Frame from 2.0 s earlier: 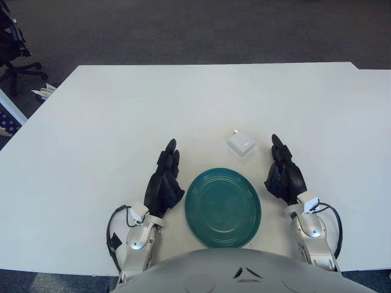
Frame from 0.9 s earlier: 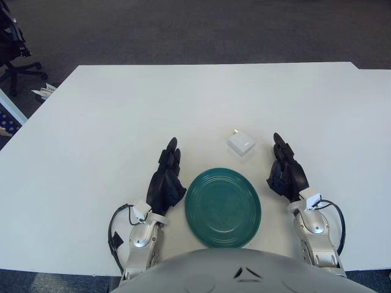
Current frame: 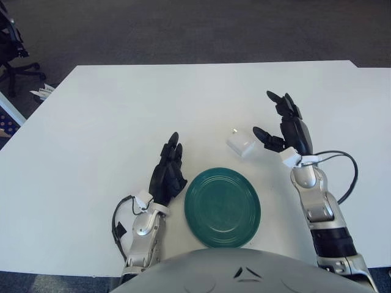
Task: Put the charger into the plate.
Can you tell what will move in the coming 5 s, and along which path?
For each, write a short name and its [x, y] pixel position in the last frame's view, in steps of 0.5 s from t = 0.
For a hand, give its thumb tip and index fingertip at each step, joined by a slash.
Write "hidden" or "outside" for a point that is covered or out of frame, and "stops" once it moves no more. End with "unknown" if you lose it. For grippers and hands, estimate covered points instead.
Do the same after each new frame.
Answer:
left robot hand: [171, 163]/[176, 132] [175, 162]/[178, 132] [176, 162]/[178, 132] [176, 162]/[177, 132] [175, 162]/[177, 132] [175, 162]/[177, 132] [177, 162]/[178, 132] stops
right robot hand: [254, 128]/[268, 92] [243, 133]/[243, 98] [250, 149]/[240, 114] [253, 159]/[237, 123] [254, 160]/[238, 124] [254, 161]/[237, 126] [254, 162]/[234, 129] [255, 164]/[231, 131] [256, 163]/[229, 132] [256, 160]/[230, 130] [256, 157]/[229, 129]

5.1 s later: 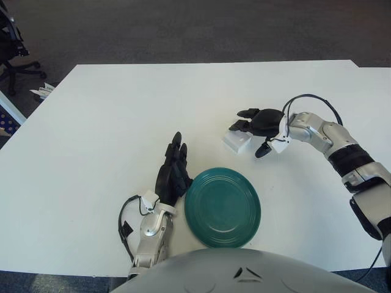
left robot hand: [178, 161]/[178, 132] [178, 161]/[177, 132] [176, 161]/[176, 132] [175, 160]/[175, 131] [176, 159]/[177, 130] [177, 158]/[178, 129] [177, 158]/[178, 129] [175, 160]/[177, 131] [173, 162]/[175, 133] [170, 163]/[173, 134] [169, 166]/[171, 137]
right robot hand: [257, 156]/[229, 129] [257, 154]/[229, 128] [256, 153]/[229, 128] [254, 153]/[227, 128] [252, 151]/[225, 125] [250, 148]/[223, 123] [249, 149]/[222, 124] [247, 152]/[220, 126] [245, 156]/[219, 130] [244, 159]/[219, 133] [243, 162]/[218, 135]

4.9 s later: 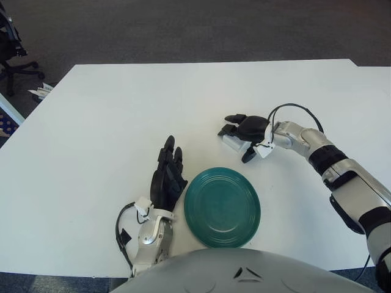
white charger: [235, 140] [235, 140] [237, 140] [239, 140] [242, 140] [250, 139] [250, 139] [250, 140] [247, 116] [243, 112] [239, 115]
right robot hand: [243, 162]/[218, 135] [240, 162]/[218, 135] [240, 160]/[220, 134] [241, 157]/[226, 134] [245, 156]/[230, 135] [254, 155]/[237, 136] [254, 156]/[237, 136] [254, 157]/[236, 136] [249, 136]/[233, 112] [243, 132]/[229, 106] [240, 136]/[225, 109]

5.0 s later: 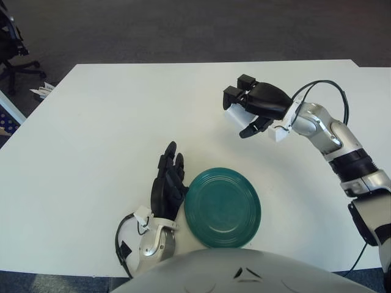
white charger: [239, 115] [232, 150] [234, 174] [238, 190] [241, 195] [241, 197] [234, 200] [232, 200] [234, 202] [233, 201] [233, 199]
green plate: [223, 208] [223, 208] [223, 208] [223, 208] [223, 208] [224, 208] [226, 207] [227, 206] [227, 206] [225, 204] [225, 200]
right robot hand: [240, 136]/[225, 109] [238, 173]/[214, 144] [242, 199]/[214, 168] [249, 215]/[218, 184] [253, 218]/[222, 191] [253, 218]/[222, 195] [248, 218]/[215, 198] [246, 218]/[213, 198] [248, 220]/[216, 198] [244, 214]/[216, 193] [239, 194]/[212, 172]

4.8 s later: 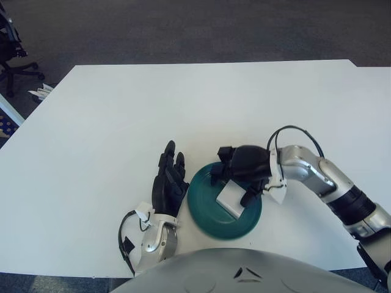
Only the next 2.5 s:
left robot hand: [167, 168]/[172, 141] [157, 165]/[169, 137] [158, 164]/[168, 135] [161, 164]/[171, 135] [157, 166]/[171, 137] [147, 167]/[166, 138]
right robot hand: [243, 204]/[213, 183] [233, 178]/[211, 156] [249, 154]/[233, 132] [260, 138]/[252, 120] [264, 135]/[263, 124] [266, 136]/[265, 125]

